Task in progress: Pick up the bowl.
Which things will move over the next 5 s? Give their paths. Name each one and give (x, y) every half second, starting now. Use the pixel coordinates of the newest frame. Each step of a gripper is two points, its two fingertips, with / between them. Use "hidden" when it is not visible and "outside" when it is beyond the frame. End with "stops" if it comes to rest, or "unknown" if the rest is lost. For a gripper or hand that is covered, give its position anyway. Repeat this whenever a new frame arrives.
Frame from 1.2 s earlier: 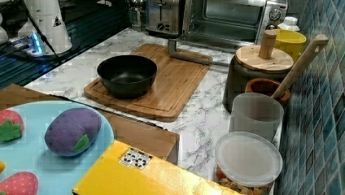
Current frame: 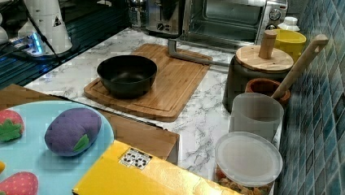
black bowl: (127, 76) (127, 76) (127, 76) (127, 76) (127, 76) (128, 76) (129, 76) (130, 76) (132, 74) (133, 69) (158, 43)
robot gripper: outside outside (87, 54)/(108, 55) (88, 61)/(109, 62) (89, 72)/(111, 72) (92, 79)/(111, 79) (96, 83)/(110, 82) (100, 86)/(109, 84) (103, 80)/(107, 79) (104, 71)/(108, 70) outside

